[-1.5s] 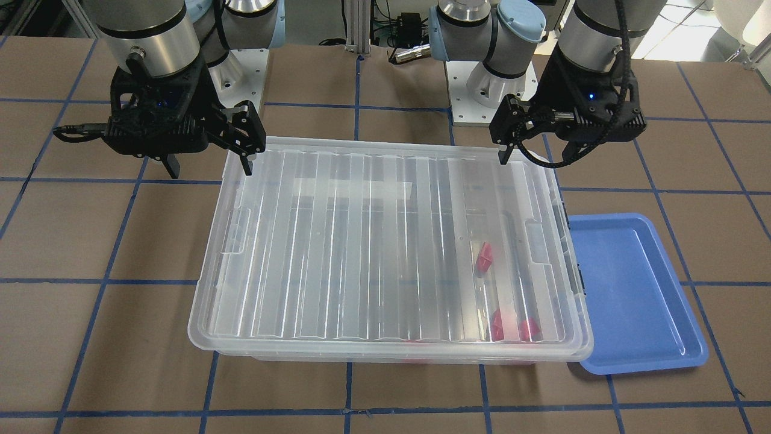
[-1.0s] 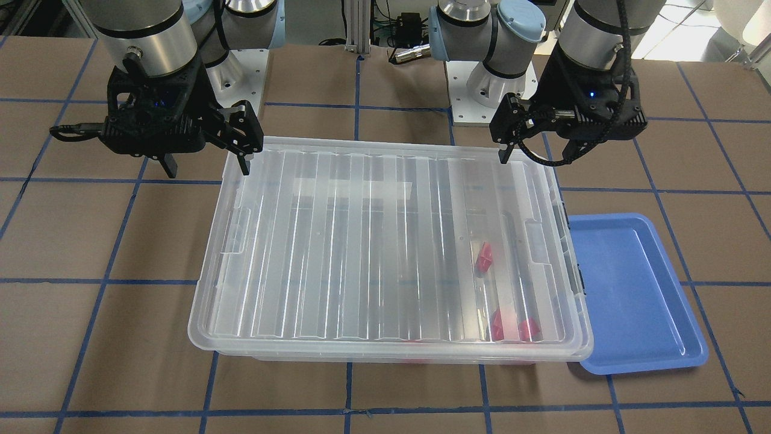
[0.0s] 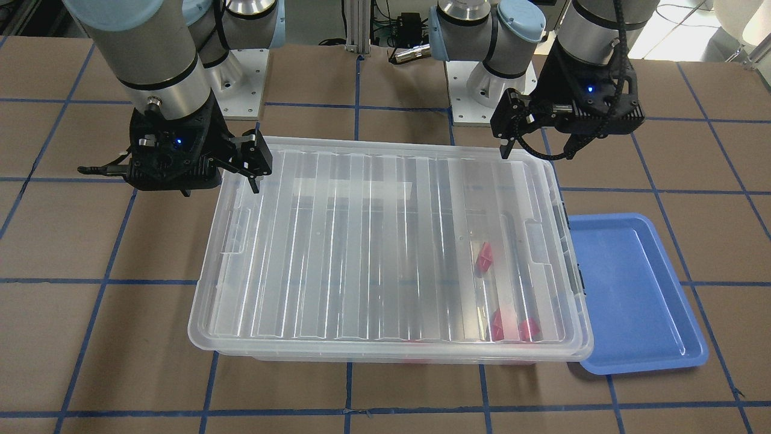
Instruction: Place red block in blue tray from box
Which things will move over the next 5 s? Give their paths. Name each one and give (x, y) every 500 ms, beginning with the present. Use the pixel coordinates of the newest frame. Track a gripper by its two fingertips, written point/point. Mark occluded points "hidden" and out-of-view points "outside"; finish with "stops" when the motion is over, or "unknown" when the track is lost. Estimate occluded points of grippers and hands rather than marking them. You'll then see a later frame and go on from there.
robot's right gripper: (254, 187)/(191, 189) (254, 190)/(192, 193) (262, 186)/(201, 189) (255, 191)/(194, 193) (251, 197)/(190, 198) (255, 196)/(195, 198) (255, 194)/(195, 195) (257, 195)/(199, 196) (263, 190)/(207, 192) (226, 206)/(169, 203) (228, 224)/(176, 221)

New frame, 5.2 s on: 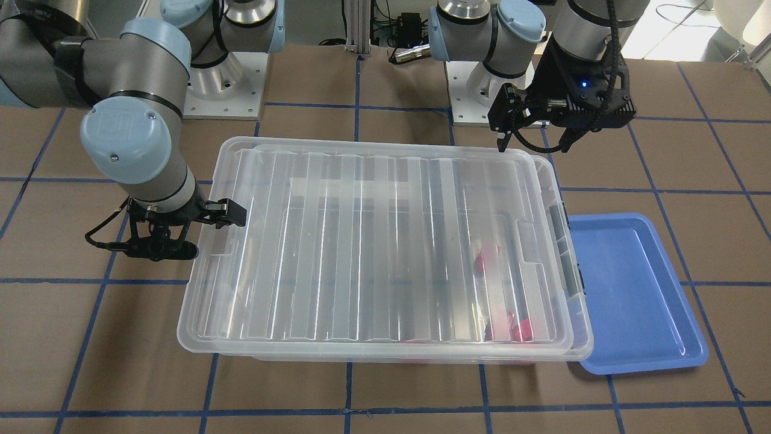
clear plastic box lid: (377, 246) (349, 245) (321, 245) (290, 242) (278, 242) (267, 241) stops
robot's left gripper: (559, 150)/(503, 149) (559, 150)/(503, 149) (558, 151)/(503, 150) (558, 151)/(502, 150) (560, 152)/(504, 151) (563, 154)/(507, 152) (547, 188)/(493, 184) (523, 218)/(475, 211) (508, 225)/(464, 220) (503, 234)/(462, 231) (504, 246)/(464, 244)
robot's right gripper: (222, 225)/(169, 222) (191, 223)/(136, 222) (164, 221)/(108, 222) (134, 219)/(76, 220) (112, 216)/(54, 218) (104, 213)/(44, 214) (85, 198)/(18, 195) (76, 205)/(12, 190) (92, 202)/(30, 186) (98, 203)/(35, 188) (110, 201)/(47, 187)

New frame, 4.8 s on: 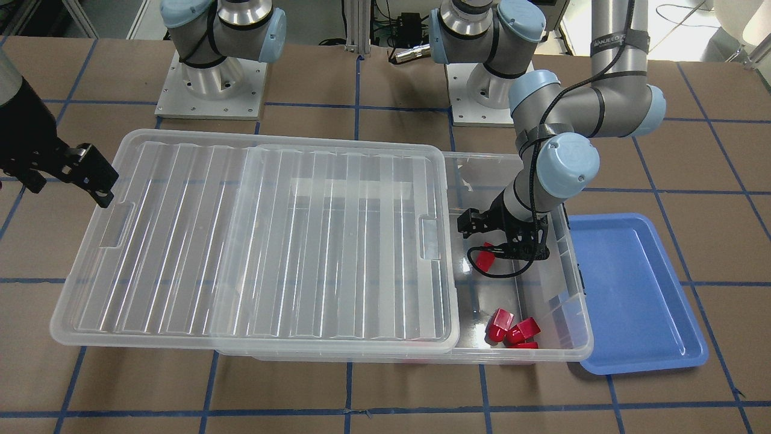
red block: (485, 257) (485, 257) (486, 257) (497, 252) (513, 233) (570, 243) (633, 257) (629, 270) (619, 282) stops
robot's left gripper: (505, 241)/(465, 239) (504, 254)/(465, 252) (500, 257)/(470, 255) (489, 259)/(475, 258) (512, 232)/(496, 232) (574, 205)/(556, 205) (634, 243)/(618, 243) (624, 278)/(610, 278) (634, 279)/(606, 279) (648, 250)/(605, 249) (595, 200)/(539, 196)
robot's right gripper: (106, 202)/(43, 188) (114, 202)/(49, 190) (130, 215)/(64, 204) (231, 180)/(164, 179) (262, 99)/(200, 103) (256, 108)/(192, 112) (228, 125)/(162, 125) (219, 130)/(153, 131) (114, 164)/(47, 162) (67, 190)/(7, 189) (82, 199)/(26, 199)

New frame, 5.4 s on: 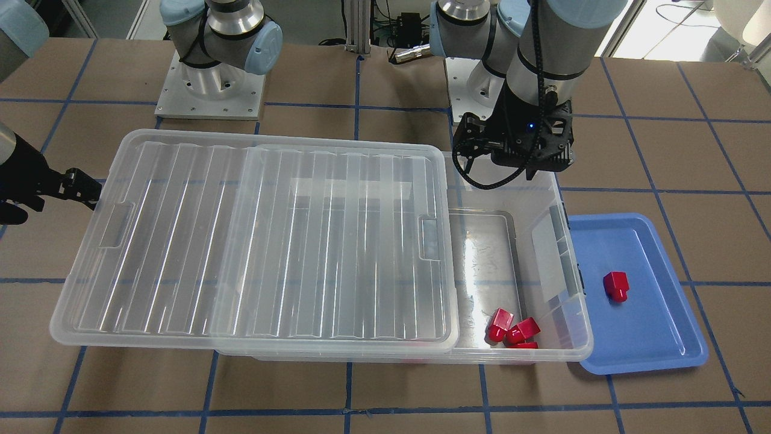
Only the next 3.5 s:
clear plastic box lid: (267, 241) (297, 245) (360, 247) (374, 248) (388, 249) (401, 250) stops
robot's left gripper: (529, 177)/(473, 170) (556, 168)/(500, 166) (570, 160)/(513, 159) stops
robot's right gripper: (95, 206)/(42, 206) (124, 213)/(74, 214) (185, 222)/(135, 222) (220, 225)/(170, 224) (210, 219)/(155, 218) (223, 155)/(158, 153) (240, 136)/(174, 135) (241, 136)/(174, 135)

